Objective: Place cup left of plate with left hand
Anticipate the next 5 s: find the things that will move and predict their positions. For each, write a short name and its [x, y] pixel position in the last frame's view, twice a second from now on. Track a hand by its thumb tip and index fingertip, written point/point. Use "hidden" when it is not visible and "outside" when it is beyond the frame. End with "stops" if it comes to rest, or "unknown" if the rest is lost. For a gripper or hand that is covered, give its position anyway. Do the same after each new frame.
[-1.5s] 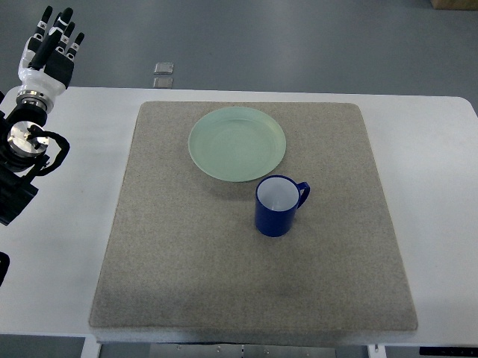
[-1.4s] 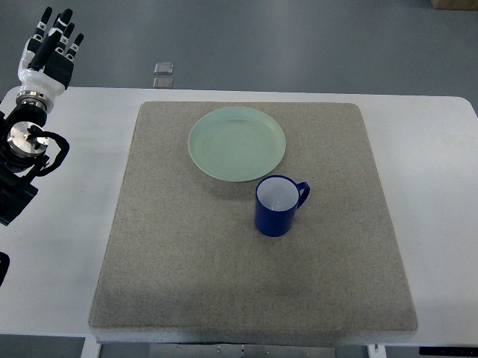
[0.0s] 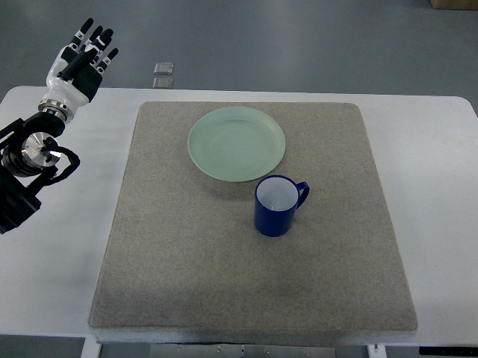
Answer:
blue mug with white interior: [279, 205] [279, 205] [279, 205] [279, 205] [279, 205] [279, 205] [279, 205] [279, 205] [279, 205] [279, 202] [278, 191]
black and white robot hand: [110, 31]/[91, 19] [144, 88]/[144, 55] [179, 145]/[196, 91] [203, 172]/[224, 119] [226, 199]/[251, 146] [244, 214]/[270, 162] [258, 222]/[285, 170] [268, 220]/[291, 169] [275, 220]/[296, 167] [281, 216]/[293, 171] [284, 203]/[289, 164]

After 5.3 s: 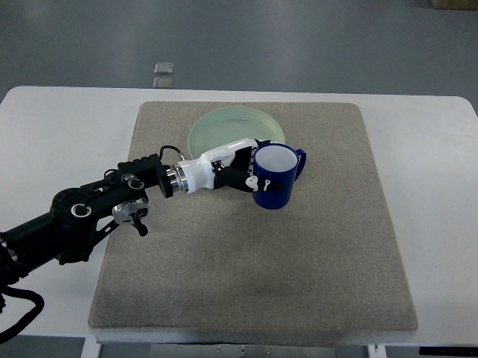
blue mug with white interior: [276, 175] [203, 115] [155, 100] [142, 115] [142, 125] [141, 130] stops
black and white robot hand: [283, 186]/[286, 148] [214, 121]/[203, 87] [167, 103]/[149, 72] [153, 118]/[134, 88] [154, 129]/[138, 95] [156, 136]/[144, 96] [157, 133]/[144, 89] [128, 115]/[120, 71] outside outside outside

